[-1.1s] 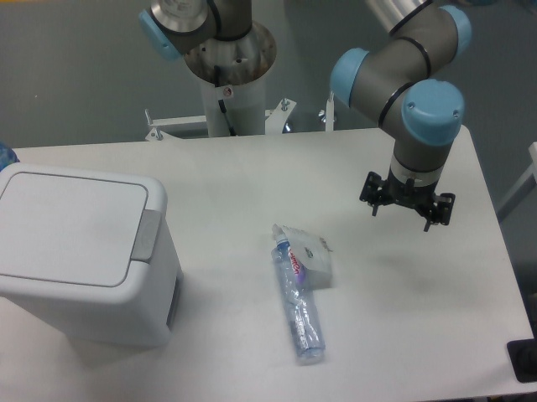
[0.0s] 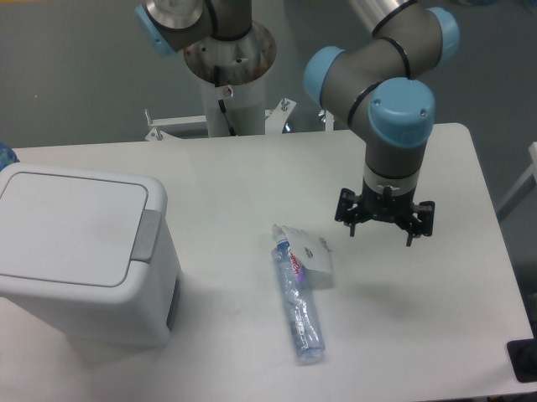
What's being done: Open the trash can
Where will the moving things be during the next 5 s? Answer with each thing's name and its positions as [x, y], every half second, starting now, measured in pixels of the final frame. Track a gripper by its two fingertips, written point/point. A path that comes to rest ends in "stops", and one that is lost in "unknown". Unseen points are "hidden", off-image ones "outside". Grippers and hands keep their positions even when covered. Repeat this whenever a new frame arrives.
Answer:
white trash can lid: [70, 228] [70, 228] [70, 228] [70, 228] [70, 228] [70, 228] [66, 224] [52, 217] [23, 208] [10, 203] [10, 203]
gripper: [411, 241]/[359, 231] [377, 249]/[324, 252] [358, 265]/[301, 264] [306, 265]/[243, 260] [251, 250]/[186, 240] [219, 255]/[155, 242] [217, 254]/[154, 241] [217, 255]/[155, 242] [217, 255]/[155, 242] [278, 264]/[212, 255] [423, 251]/[366, 247]

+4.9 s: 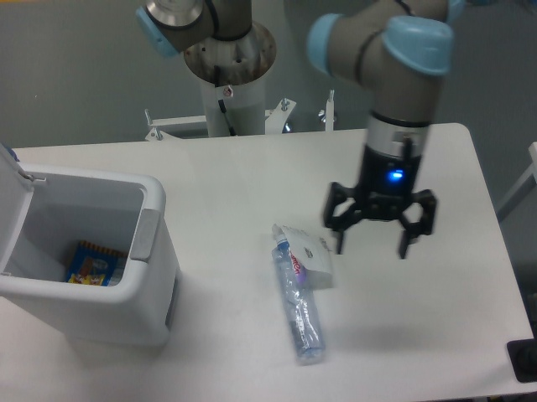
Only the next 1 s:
gripper: [401, 252]/[343, 249] [455, 236]/[399, 235] [444, 227]/[391, 218]

